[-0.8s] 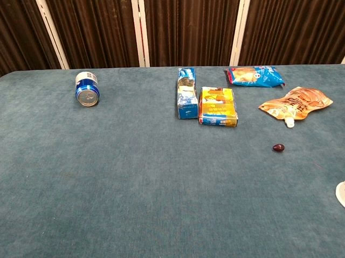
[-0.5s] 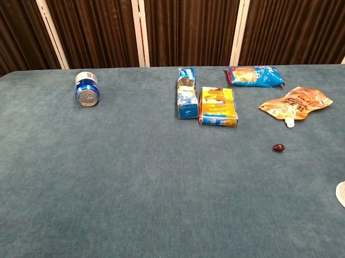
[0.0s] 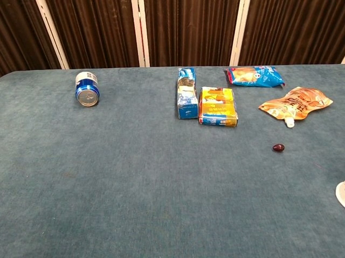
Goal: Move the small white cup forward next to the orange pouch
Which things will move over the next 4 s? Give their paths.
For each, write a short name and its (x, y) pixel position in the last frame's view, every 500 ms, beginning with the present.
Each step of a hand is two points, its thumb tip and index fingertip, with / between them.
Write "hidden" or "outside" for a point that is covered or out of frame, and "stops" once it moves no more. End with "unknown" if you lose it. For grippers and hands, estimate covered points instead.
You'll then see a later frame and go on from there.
small white paper cup: (343, 193) (343, 193) (344, 196) (343, 192) (333, 151) (314, 139) (296, 137) (292, 137) (291, 137)
black and white robot hand: outside outside outside outside (344, 141)/(329, 121) (325, 141)/(311, 121) (302, 141)/(291, 120) (314, 142)/(296, 103) outside

